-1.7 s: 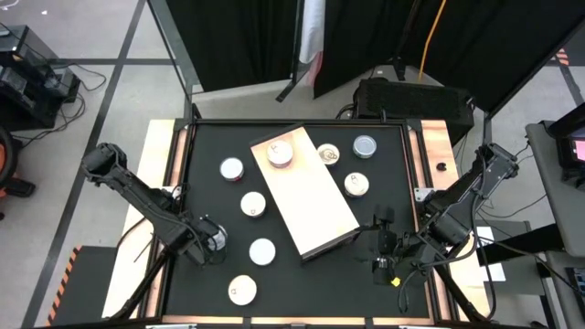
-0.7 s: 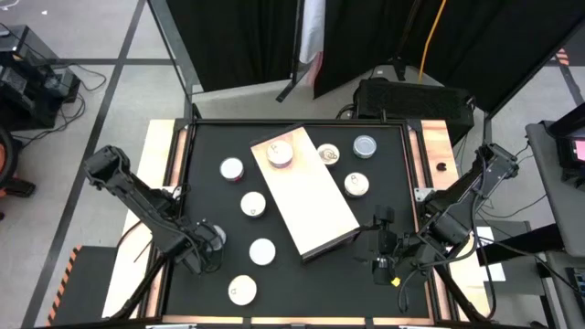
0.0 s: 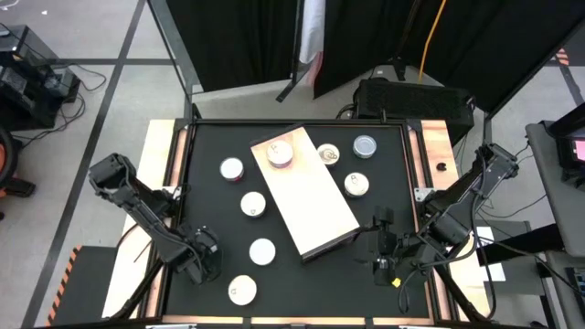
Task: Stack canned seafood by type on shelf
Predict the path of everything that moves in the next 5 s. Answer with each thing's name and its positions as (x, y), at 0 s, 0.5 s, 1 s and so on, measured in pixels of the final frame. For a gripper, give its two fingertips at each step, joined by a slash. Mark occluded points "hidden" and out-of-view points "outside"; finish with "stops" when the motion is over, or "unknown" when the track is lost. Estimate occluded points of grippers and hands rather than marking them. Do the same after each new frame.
green-labeled silver can: (207, 240) (203, 244) (203, 247) (202, 246) (205, 247) (205, 247) (206, 247) (207, 248) (229, 245) (268, 208) (288, 184)
left gripper: (207, 235)/(215, 244) (201, 239)/(210, 248) (199, 241)/(209, 251) (207, 235)/(215, 243) (207, 238)/(214, 249) (209, 240)/(215, 249) (210, 241)/(215, 250) (212, 243)/(215, 250) (228, 238)/(229, 249) (262, 206)/(261, 216) (283, 186)/(281, 194)

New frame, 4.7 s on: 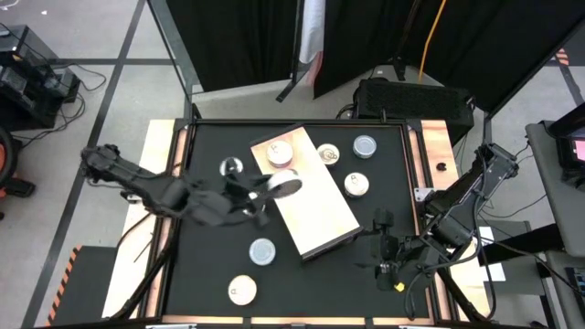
green-labeled silver can: (284, 185) (290, 184) (296, 183) (299, 183) (297, 185) (298, 187) (298, 187) (298, 187) (297, 187) (295, 186) (292, 185)
left gripper: (279, 187)/(277, 195) (286, 186)/(284, 193) (294, 184)/(291, 191) (297, 183)/(295, 190) (295, 184)/(293, 192) (286, 189)/(292, 198) (267, 200)/(280, 221) (260, 209)/(269, 238) (257, 209)/(263, 239) stops
right gripper: (356, 234)/(355, 265) (358, 240)/(359, 271) (360, 246)/(364, 276) (362, 250)/(368, 280) (364, 251)/(369, 281) (361, 242)/(365, 272) (335, 211)/(333, 239) (318, 182)/(313, 201) (314, 180)/(311, 192) (313, 180)/(311, 190) (319, 183)/(316, 192)

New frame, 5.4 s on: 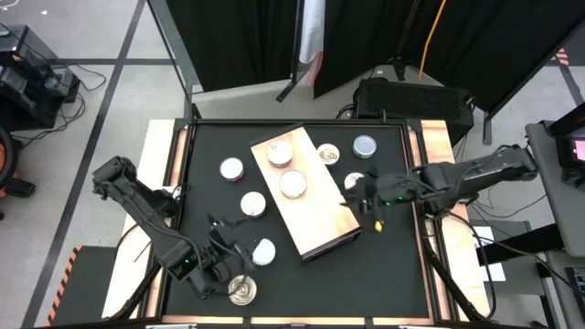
red-labeled silver can: (232, 170) (232, 170) (232, 170) (232, 170) (232, 170) (232, 170) (233, 172) (233, 174) (231, 179) (228, 186) (230, 186)
left gripper: (250, 218)/(260, 242) (242, 202)/(254, 225) (235, 186)/(248, 208) (237, 170)/(241, 187) (241, 163)/(239, 178) (242, 163)/(238, 178) (242, 166)/(235, 180) (241, 168)/(233, 181) (238, 173)/(230, 185) (235, 184)/(227, 194) (238, 188)/(226, 199)
right gripper: (344, 194)/(339, 203) (357, 183)/(353, 198) (370, 172)/(367, 192) (372, 167)/(370, 189) (369, 168)/(367, 190) stops

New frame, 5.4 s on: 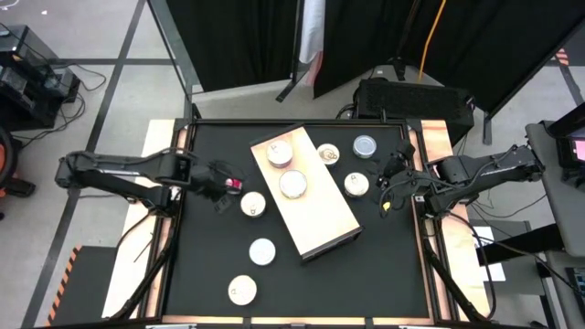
red-labeled silver can: (230, 186) (230, 186) (231, 186) (232, 186) (232, 186) (232, 191) (242, 188) (262, 178) (267, 187) stops
left gripper: (238, 189)/(224, 203) (236, 191)/(224, 202) (234, 188)/(223, 198) (235, 187)/(223, 195) (236, 187)/(225, 193) (235, 188)/(225, 195) (241, 181)/(233, 188) (256, 175)/(252, 178) (261, 184)/(256, 186) stops
right gripper: (367, 169)/(367, 191) (367, 171)/(367, 193) (367, 172)/(367, 194) (367, 173)/(367, 195) (367, 174)/(367, 195) (360, 175)/(361, 195) (333, 183)/(335, 199) (294, 197)/(295, 207) (274, 204)/(274, 212) (271, 205)/(276, 207) (272, 201)/(277, 203)

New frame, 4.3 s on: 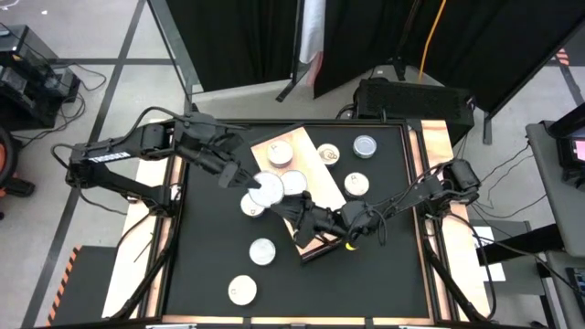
red-labeled silver can: (266, 188) (268, 188) (271, 187) (277, 190) (303, 208) (340, 204) (351, 210) (320, 224) (312, 220) stops
left gripper: (261, 186)/(256, 187) (262, 186)/(258, 186) (263, 186)/(260, 185) (259, 179)/(257, 180) (233, 145)/(232, 155) (224, 124)/(224, 142) (237, 126)/(238, 146) (254, 133)/(254, 154) (259, 136)/(260, 155) stops
right gripper: (271, 207)/(275, 208) (272, 202)/(276, 205) (273, 198)/(278, 201) (280, 198)/(284, 202) (306, 217)/(310, 223) (347, 212)/(346, 222) (359, 212)/(360, 224) (324, 224)/(331, 233) (313, 221)/(320, 230) (310, 217)/(318, 229) (310, 215)/(318, 229)

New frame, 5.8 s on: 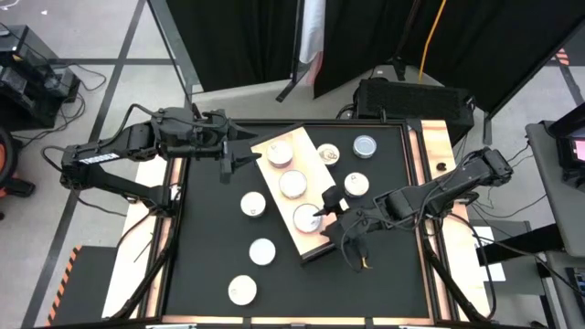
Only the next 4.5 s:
left gripper: (261, 136)/(261, 155) (259, 141)/(259, 159) (255, 176)/(248, 197) (251, 216)/(245, 238) (251, 236)/(247, 258) (256, 243)/(251, 263) (259, 244)/(253, 264) stops
right gripper: (313, 215)/(320, 233) (333, 199)/(335, 220) (373, 185)/(372, 206) (379, 180)/(375, 200) (376, 179)/(373, 199) stops

